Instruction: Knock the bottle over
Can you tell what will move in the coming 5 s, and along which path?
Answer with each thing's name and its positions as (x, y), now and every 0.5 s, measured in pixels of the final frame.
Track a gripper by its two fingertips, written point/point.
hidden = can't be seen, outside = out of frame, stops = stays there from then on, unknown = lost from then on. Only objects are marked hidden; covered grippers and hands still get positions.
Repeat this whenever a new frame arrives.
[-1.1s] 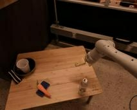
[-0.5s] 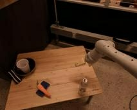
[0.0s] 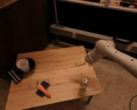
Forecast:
robot's right gripper: (88, 65)/(76, 66) (88, 65)/(76, 66) (88, 65)/(76, 66) (88, 65)/(76, 66) (90, 64)/(80, 64) (102, 64)/(100, 63) (114, 72)/(114, 72) (105, 81)/(105, 81) (92, 79)/(91, 79) (88, 80)/(87, 80) (92, 81)/(91, 81)

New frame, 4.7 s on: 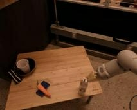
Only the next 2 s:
small clear bottle: (83, 87) (83, 87) (83, 87) (83, 87) (76, 86)
robot's right gripper: (89, 81)/(88, 81) (92, 81)/(91, 81) (91, 81)/(90, 81) (89, 81)/(88, 81) (77, 81)/(76, 81)

